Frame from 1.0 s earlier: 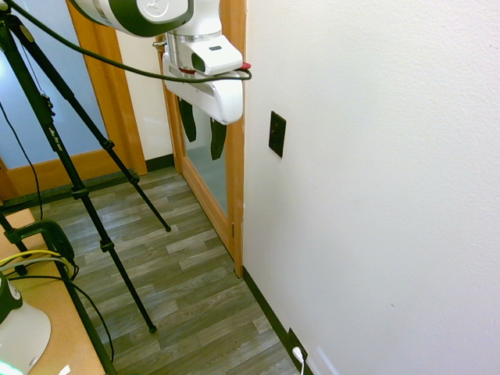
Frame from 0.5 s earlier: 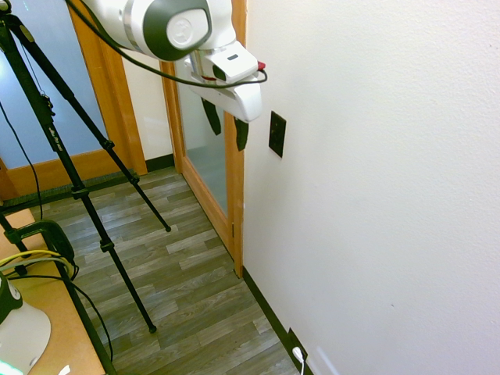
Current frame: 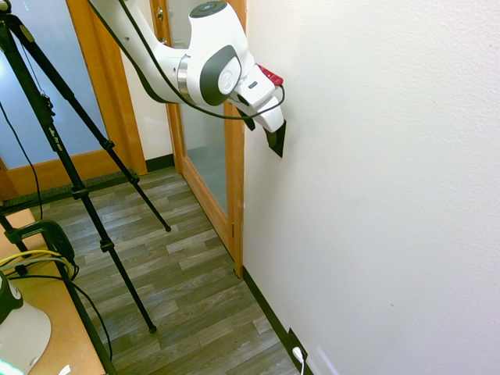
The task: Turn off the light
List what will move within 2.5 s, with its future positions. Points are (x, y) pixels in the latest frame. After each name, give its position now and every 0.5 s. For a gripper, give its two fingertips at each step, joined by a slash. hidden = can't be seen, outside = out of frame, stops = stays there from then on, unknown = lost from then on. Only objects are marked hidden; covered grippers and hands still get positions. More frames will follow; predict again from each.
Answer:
gripper: (272, 141)/(253, 128) (275, 137)/(258, 124) (277, 135)/(265, 125) (276, 132)/(270, 127) (272, 132)/(272, 132) (272, 136)/(271, 136)

